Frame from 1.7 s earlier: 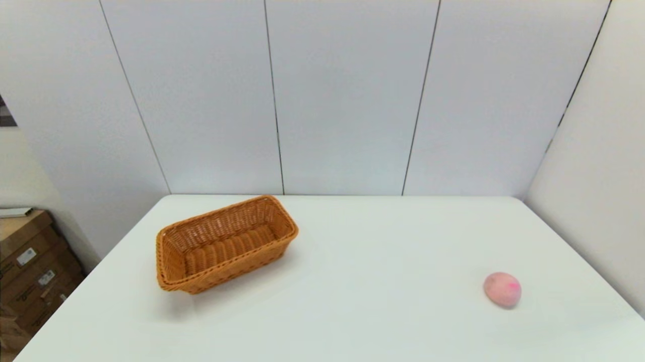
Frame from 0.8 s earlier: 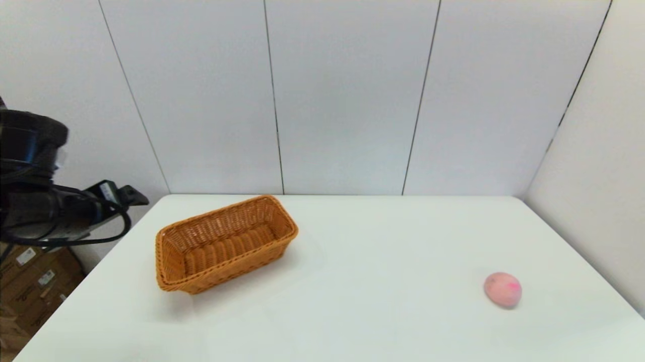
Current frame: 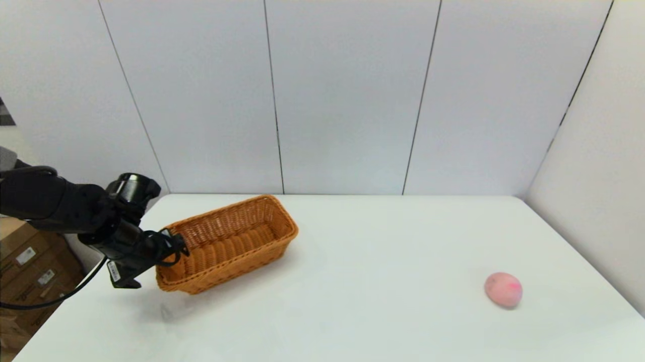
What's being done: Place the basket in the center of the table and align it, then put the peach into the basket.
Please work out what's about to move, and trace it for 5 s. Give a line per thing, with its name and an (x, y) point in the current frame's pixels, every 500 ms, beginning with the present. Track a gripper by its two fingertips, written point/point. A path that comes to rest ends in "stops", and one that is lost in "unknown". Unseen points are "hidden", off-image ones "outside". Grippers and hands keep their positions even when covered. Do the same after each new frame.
brown wicker basket: (227, 244) (230, 242) (232, 239) (269, 235) (338, 258) (373, 282) (370, 290) stops
left gripper: (188, 253)/(141, 286) (188, 259)/(158, 279) (188, 265)/(174, 271) (218, 261)/(207, 266) (275, 278)/(265, 283) (307, 293)/(292, 298) (295, 286)/(267, 293) (238, 250)/(197, 262) (173, 234)/(123, 249) (97, 283)/(52, 303) (58, 331)/(20, 360)

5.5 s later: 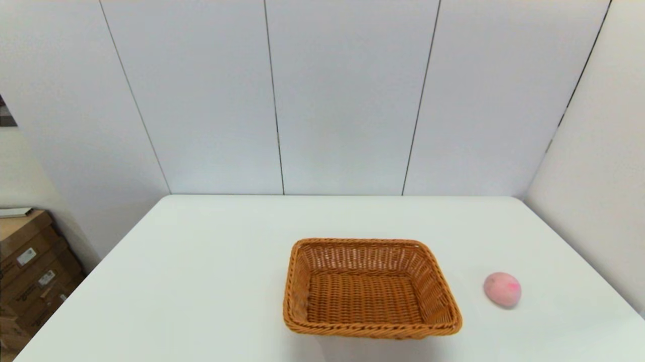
pink peach: (503, 290) (503, 290) (503, 290) (503, 290) (503, 290) (503, 290) (503, 290) (503, 289) (503, 268) (478, 247) (422, 258)
right gripper: outside outside outside outside (540, 262)/(585, 262) (495, 262)/(539, 261) (479, 269)/(524, 269) (491, 287)/(525, 284) (495, 266)/(519, 262) (472, 244)/(495, 242) (413, 253)/(437, 251)

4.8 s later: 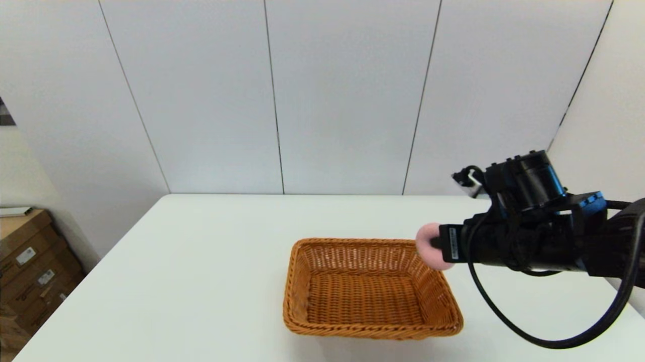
pink peach: (436, 246) (401, 276) (394, 288) stops
right gripper: (429, 242)/(453, 240) (388, 269)/(414, 266) (399, 255)/(434, 250) (450, 225)/(490, 222) (508, 199)/(550, 199) (535, 209)/(586, 209) outside outside outside outside outside

